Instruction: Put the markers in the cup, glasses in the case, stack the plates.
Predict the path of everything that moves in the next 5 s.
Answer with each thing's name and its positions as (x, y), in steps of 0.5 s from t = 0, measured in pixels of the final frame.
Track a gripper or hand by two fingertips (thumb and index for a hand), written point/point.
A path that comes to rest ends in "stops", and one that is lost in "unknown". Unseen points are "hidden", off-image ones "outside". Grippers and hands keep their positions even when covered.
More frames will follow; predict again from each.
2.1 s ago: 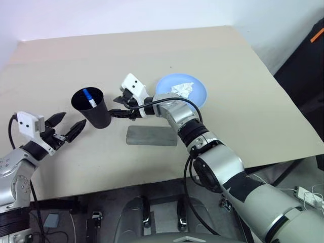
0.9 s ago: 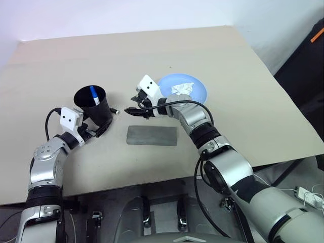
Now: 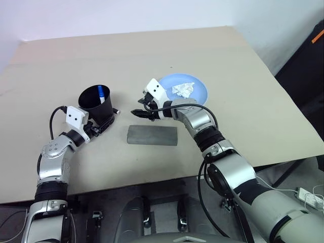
black cup: (96, 105) (85, 111) (79, 117) (78, 121) (78, 121) (81, 121) (82, 120) (84, 120) (86, 119) stops
white marker with blue cap: (102, 100) (91, 104) (83, 110) (80, 116) (79, 117) (81, 117) (83, 116) (85, 116) (86, 115) stops
white marker with black cap: (107, 107) (107, 107) (107, 107) (107, 107) (107, 107) (109, 107) (110, 106) (112, 106) (114, 105) (123, 111) (131, 114)
left gripper: (97, 110)/(114, 117) (87, 116)/(104, 121) (82, 120)/(100, 125) (80, 126)/(100, 131) (70, 134)/(92, 141) (74, 136)/(97, 146) (90, 134)/(111, 147) (96, 133)/(116, 146) (95, 134)/(115, 147) (93, 135)/(113, 148) (90, 136)/(110, 149)
right gripper: (137, 101)/(131, 112) (135, 100)/(129, 112) (133, 100)/(127, 112) (132, 101)/(126, 112) (131, 102)/(126, 113) (152, 96)/(148, 109) (181, 102)/(178, 115) (194, 110)/(191, 123) (193, 113)/(190, 127) (189, 117)/(187, 131) (185, 119)/(185, 134)
human hand: outside outside outside outside outside outside (318, 62)/(311, 55) (200, 76)/(195, 71) (114, 98)/(111, 94) (130, 99)/(128, 94) (174, 72)/(172, 67)

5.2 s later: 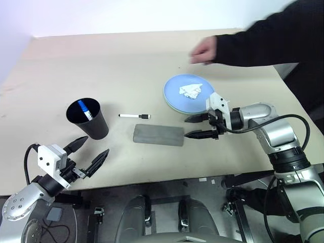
white marker with black cap: (135, 116) (132, 116) (132, 116) (129, 116) (133, 114) (150, 116) (145, 135) (135, 141) (138, 151) (137, 153) (135, 154)
left gripper: (88, 136)/(109, 149) (93, 132)/(112, 146) (92, 134)/(112, 149) (91, 136)/(111, 150) (91, 134)/(111, 148) (97, 131)/(116, 147) (110, 129)/(127, 148) (126, 134)/(140, 153) (130, 140)/(142, 158) (135, 152)/(138, 156) (134, 152)/(136, 156)
right gripper: (184, 120)/(184, 135) (174, 105)/(171, 118) (142, 111)/(139, 123) (140, 112)/(137, 121) (141, 112)/(140, 115) (158, 113)/(158, 115) (153, 129)/(154, 132) (143, 134)/(145, 136) (144, 143)/(146, 145) (142, 145)/(144, 147) (141, 146)/(143, 147)

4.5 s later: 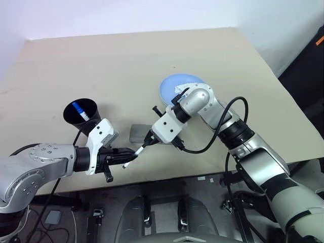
white marker with black cap: (137, 153) (135, 154) (136, 156) (137, 152) (125, 125) (102, 84) (79, 85) (59, 86) (75, 109) (85, 122) (85, 122)
left gripper: (135, 152)/(138, 156) (134, 152)/(136, 156) (134, 156)/(136, 159) (134, 154)/(136, 157) (124, 129)/(127, 132) (104, 92)/(108, 95) (81, 92)/(85, 94) (61, 93)/(66, 95) (49, 89)/(68, 98) (49, 99)/(74, 112) (101, 116)/(119, 132)
right gripper: (142, 145)/(144, 147) (141, 146)/(143, 147) (138, 138)/(144, 145) (143, 120)/(154, 136) (162, 106)/(168, 122) (178, 95)/(178, 112) (182, 98)/(182, 115) (186, 102)/(185, 117) (186, 100)/(184, 116) (187, 96)/(185, 111) (193, 100)/(188, 114)

